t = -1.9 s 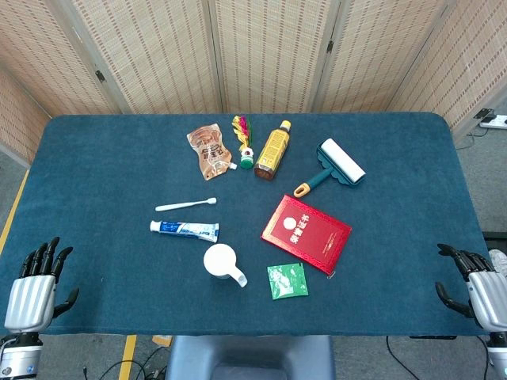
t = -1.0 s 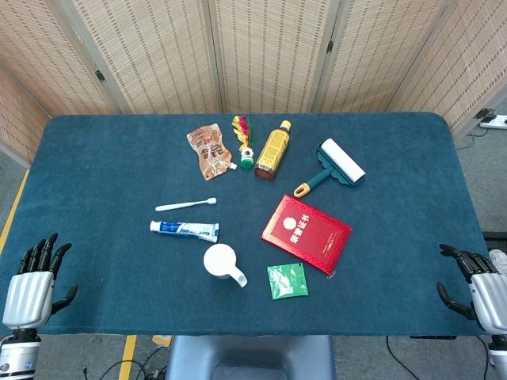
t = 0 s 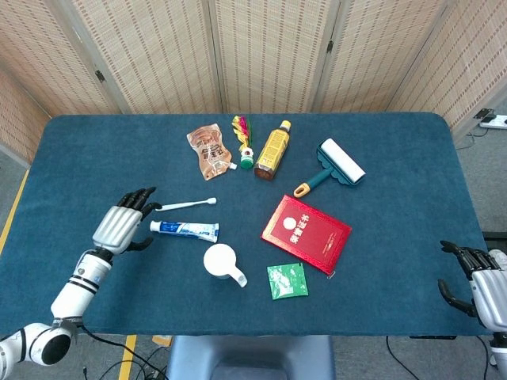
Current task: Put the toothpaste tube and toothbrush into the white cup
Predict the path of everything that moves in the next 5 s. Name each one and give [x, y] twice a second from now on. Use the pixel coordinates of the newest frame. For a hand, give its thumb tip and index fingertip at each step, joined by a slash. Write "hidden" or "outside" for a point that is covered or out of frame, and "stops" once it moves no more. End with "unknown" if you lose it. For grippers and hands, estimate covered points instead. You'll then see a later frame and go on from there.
blue and white toothpaste tube: [186, 230] [186, 230] [186, 230] [186, 230] [185, 229] [181, 217] [182, 207] [195, 220] [210, 237] [219, 250] [218, 254]
left robot hand: [151, 238]/[161, 207] [184, 241]/[197, 213] [191, 241]/[203, 216] [193, 239]/[200, 221] [192, 237]/[198, 220] [187, 225]/[191, 208] [179, 214]/[182, 199] [192, 228]/[195, 212] [207, 247]/[213, 230] [217, 259]/[224, 243] [216, 263]/[225, 243]
right robot hand: [440, 280]/[440, 241] [441, 280]/[442, 241] [442, 280]/[443, 242] [444, 282]/[446, 243] [447, 281]/[449, 243] [449, 281]/[452, 243] [445, 279]/[447, 241] [441, 277]/[442, 239] [444, 279]/[447, 241] [447, 279]/[450, 241] [448, 279]/[451, 242]

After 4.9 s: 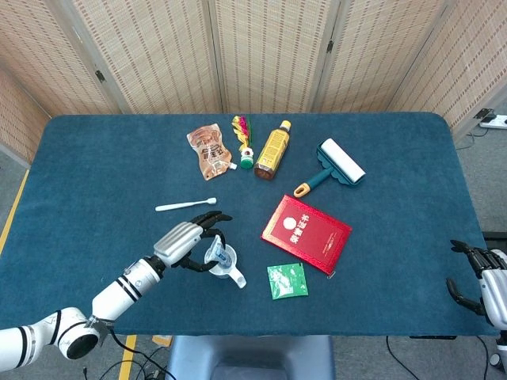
blue and white toothpaste tube: [219, 253] [218, 256] [216, 260] stops
white toothbrush: [185, 204] [185, 204] [185, 204] [185, 204] [185, 204] [185, 204] [185, 204] [185, 204] [186, 212] [186, 213] [186, 216]
left robot hand: [216, 262]/[224, 246] [214, 265]/[228, 236] [204, 259]/[220, 221] [177, 233]/[187, 199] [159, 209]/[164, 187] [167, 207]/[171, 187] [178, 212]/[181, 190] [191, 219]/[192, 200] [204, 231]/[205, 214] [195, 227]/[197, 211] [198, 233]/[199, 218]

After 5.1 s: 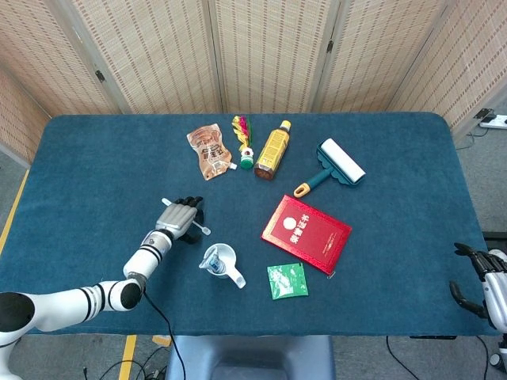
blue and white toothpaste tube: [212, 262] [212, 262] [212, 262] [212, 262] [212, 262] [212, 262] [212, 262] [212, 262] [212, 262] [208, 268] [208, 272]
white toothbrush: [186, 217] [186, 217] [186, 216] [186, 217] [186, 216] [187, 214] [197, 215] [220, 225] [233, 232] [226, 238] [223, 246]
left robot hand: [200, 236]/[201, 222] [186, 228]/[192, 215] [184, 225]/[189, 213] [184, 222]/[188, 213] [185, 221]/[188, 212] [189, 219]/[190, 210] [198, 220]/[198, 211] [220, 230]/[220, 219] [233, 237]/[233, 226] [227, 242]/[227, 231] [224, 249]/[224, 239]

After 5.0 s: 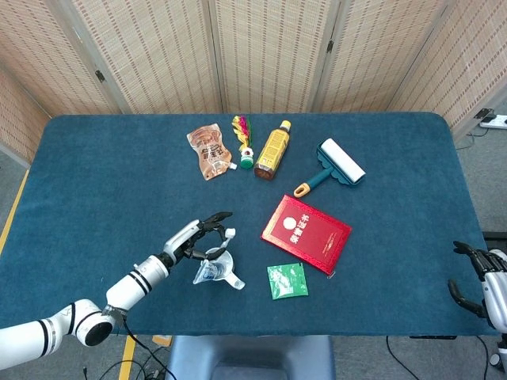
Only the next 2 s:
blue and white toothpaste tube: [208, 272] [209, 270] [210, 264] stops
white toothbrush: [223, 246] [227, 264] [230, 258] stops
left robot hand: [224, 249]/[224, 239] [224, 244]/[224, 220] [201, 219]/[196, 195] [146, 212]/[145, 179] [80, 249]/[72, 215]

